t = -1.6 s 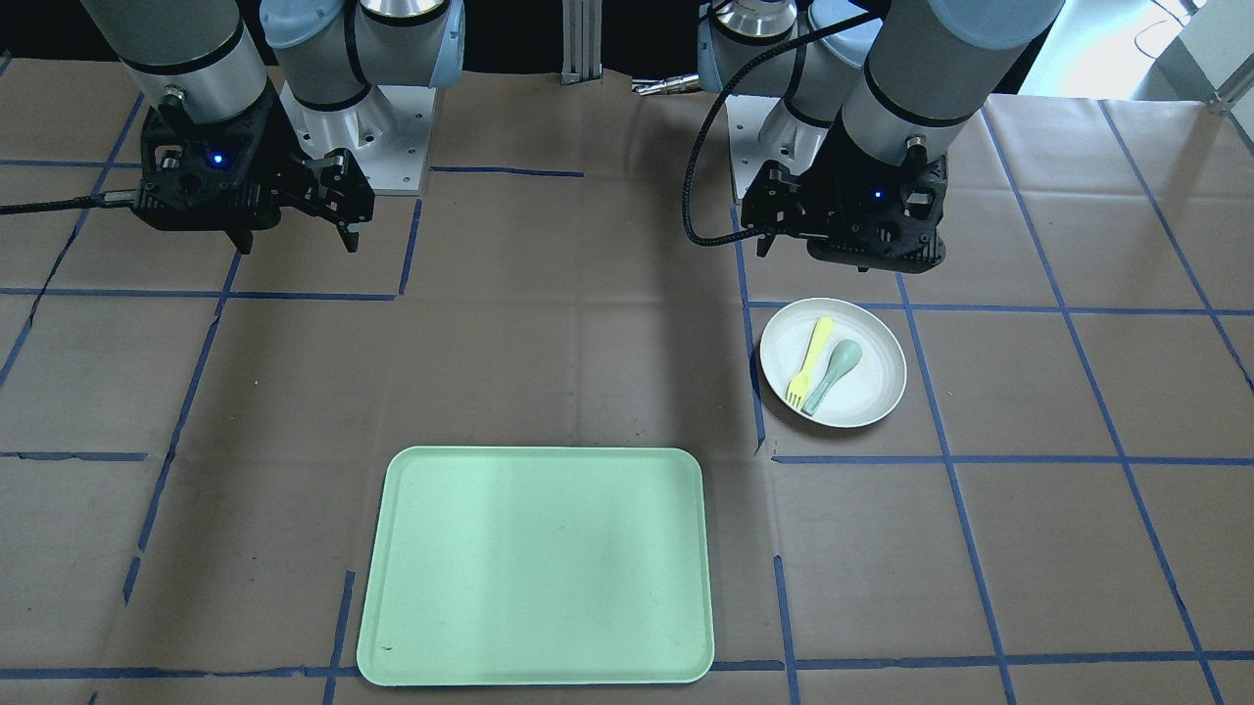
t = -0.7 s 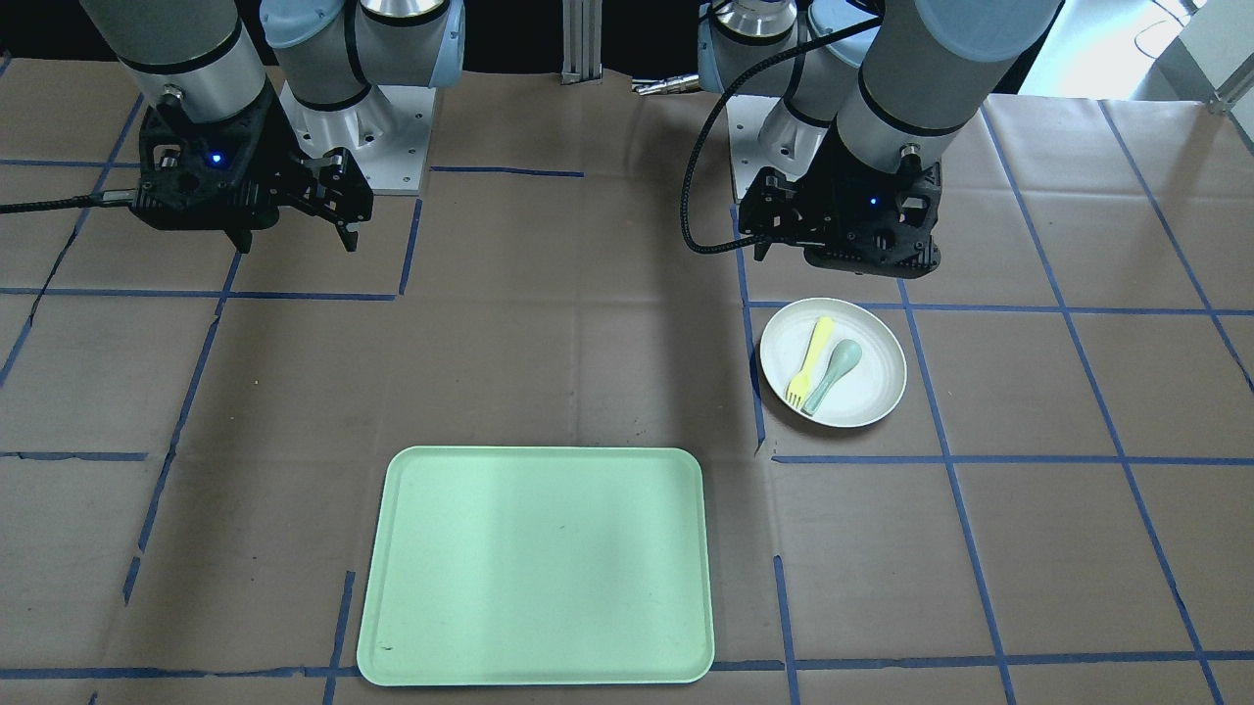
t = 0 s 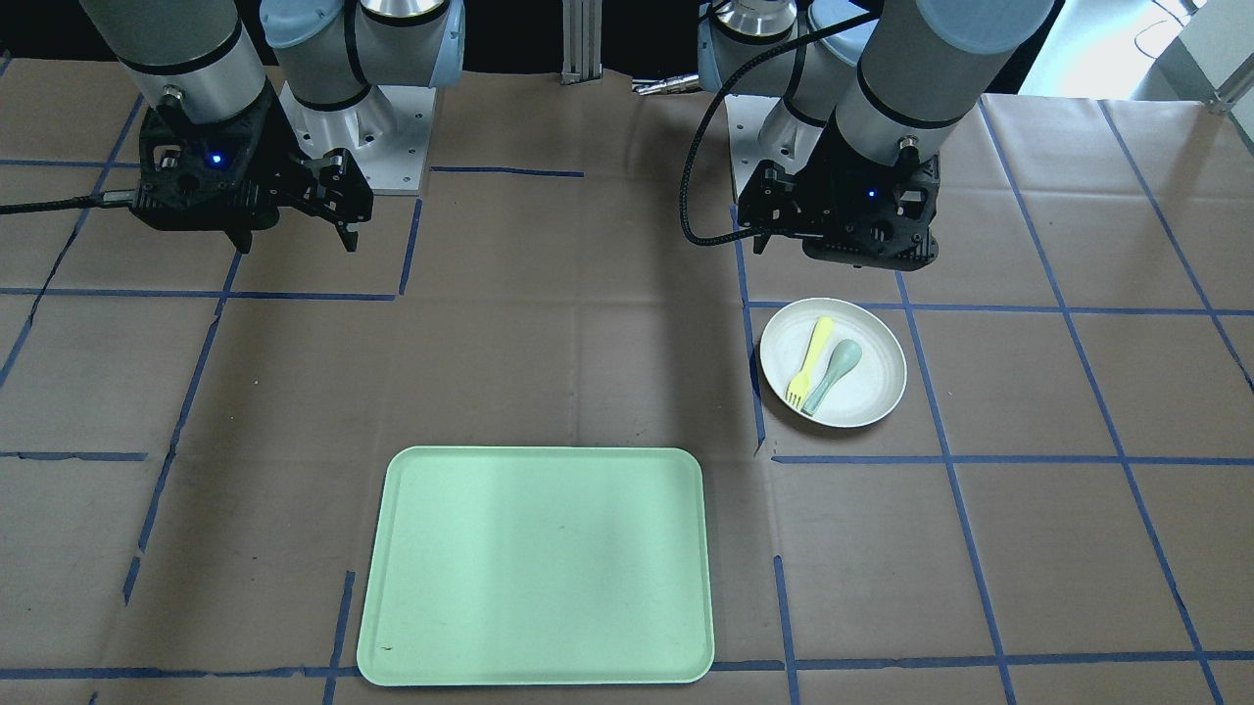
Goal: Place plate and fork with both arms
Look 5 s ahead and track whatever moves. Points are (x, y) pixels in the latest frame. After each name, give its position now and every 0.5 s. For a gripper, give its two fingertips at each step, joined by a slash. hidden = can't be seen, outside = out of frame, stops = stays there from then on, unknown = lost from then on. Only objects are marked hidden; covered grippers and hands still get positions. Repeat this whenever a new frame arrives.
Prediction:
white round plate: (833, 362) (833, 362) (833, 362) (833, 362) (833, 362) (833, 362) (828, 363) (820, 365) (805, 368) (672, 417) (624, 489)
yellow plastic fork: (809, 362) (809, 362) (809, 362) (809, 362) (809, 362) (809, 362) (805, 364) (796, 366) (781, 371) (651, 424) (603, 497)
grey-green plastic spoon: (835, 374) (835, 374) (835, 374) (835, 374) (835, 374) (835, 374) (830, 375) (820, 378) (805, 382) (678, 430) (633, 502)
robot's left gripper: (851, 259)/(761, 246) (851, 264)/(765, 250) (889, 331)/(816, 300) (921, 364)/(864, 324) (916, 399)/(867, 357) (911, 409)/(865, 370) (898, 405)/(868, 380) (884, 396)/(882, 394) (845, 406)/(843, 405) (751, 431)/(749, 430) (672, 506)/(669, 505)

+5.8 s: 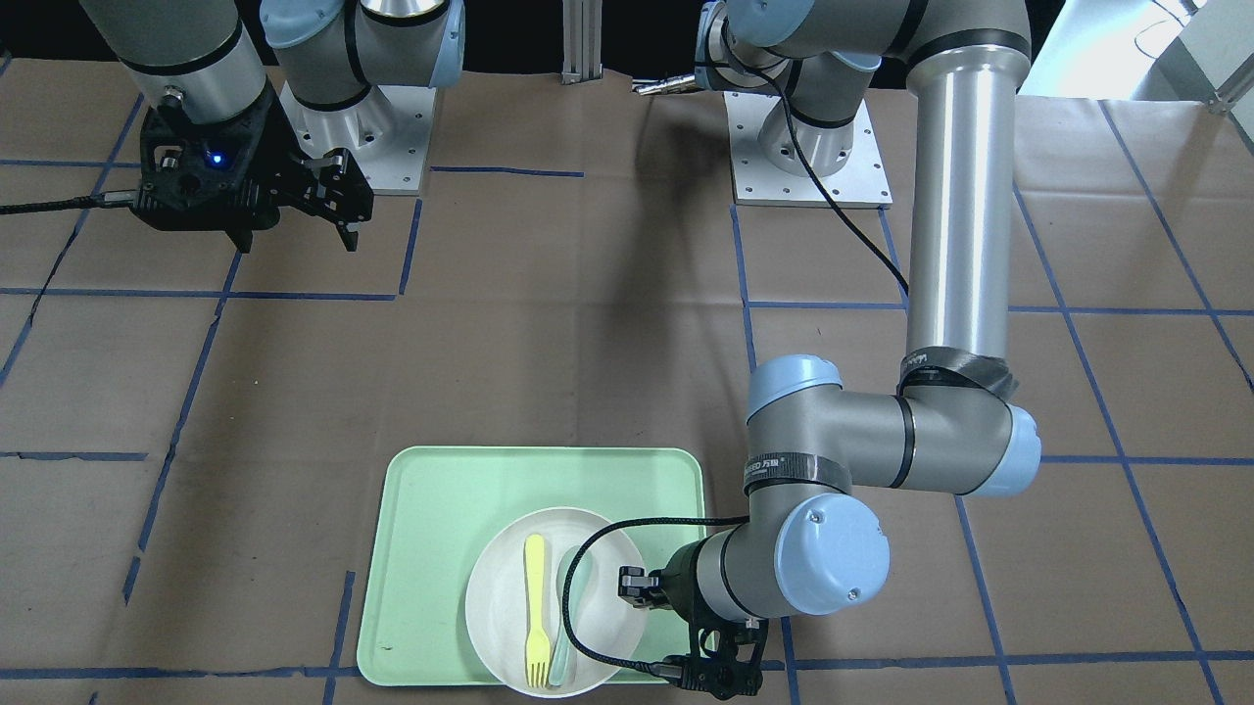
robot's left gripper: (641, 599)/(637, 599) (686, 565)/(631, 557) (773, 415)/(691, 404) (844, 231)/(751, 222) (856, 188)/(761, 180) (850, 206)/(756, 199) (843, 221)/(752, 215) (840, 232)/(750, 225) stops
robot's right gripper: (347, 247)/(250, 248) (347, 247)/(250, 248) (347, 247)/(250, 248) (351, 251)/(253, 253) (356, 297)/(256, 297) (453, 412)/(353, 412) (540, 525)/(443, 526) (551, 596)/(471, 597) (543, 614)/(489, 615) (541, 606)/(494, 607) (537, 604)/(497, 604)

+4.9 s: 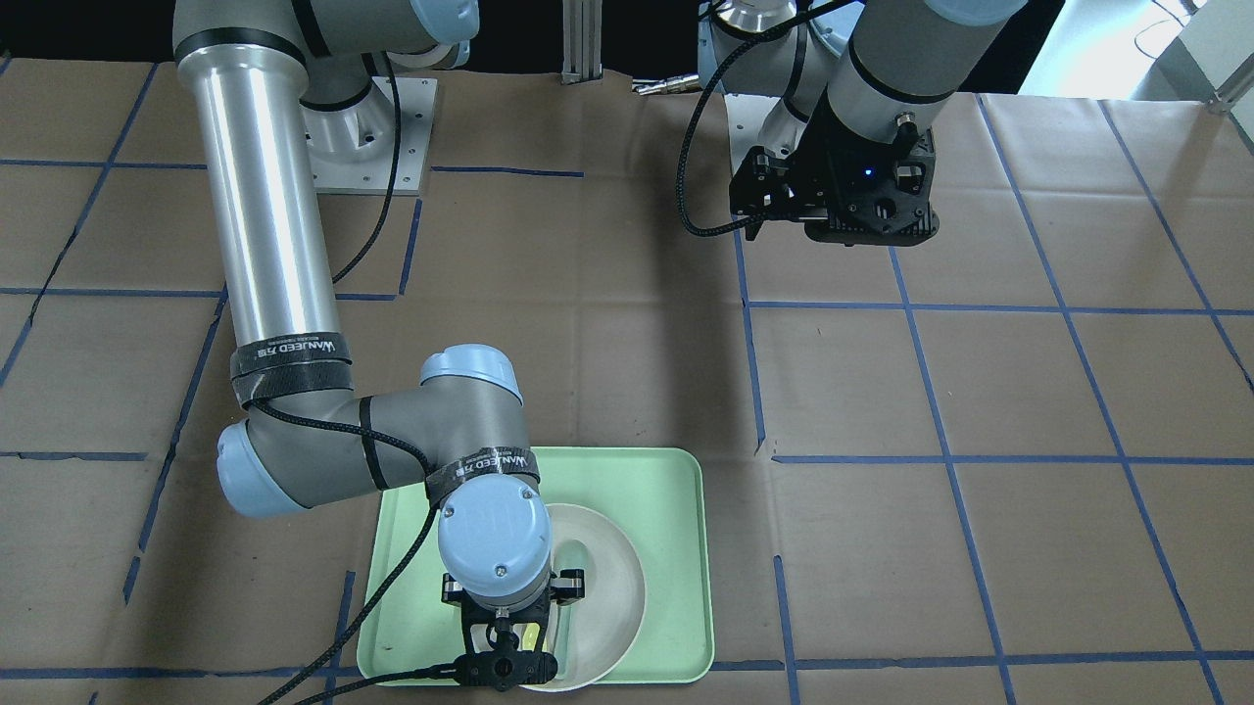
yellow plastic fork: (533, 607) (528, 606) (523, 605) (517, 605) (467, 602) (416, 599) (392, 597) stops
robot's left gripper: (842, 239)/(753, 233) (844, 242)/(755, 236) (846, 248)/(757, 243) (847, 250)/(757, 245) (851, 246)/(761, 241) (863, 239)/(771, 234) (899, 226)/(806, 224) (922, 216)/(829, 216) (925, 214)/(832, 214) (930, 199)/(836, 200) (932, 195)/(838, 196)
robot's right gripper: (538, 603)/(497, 604) (524, 606)/(512, 606) (525, 607)/(514, 607) (507, 587)/(494, 587) (405, 577)/(400, 577) (392, 587)/(391, 587) (393, 592)/(392, 592) (397, 542)/(327, 547) (355, 407)/(254, 413) (347, 280)/(246, 283) (350, 244)/(251, 247)

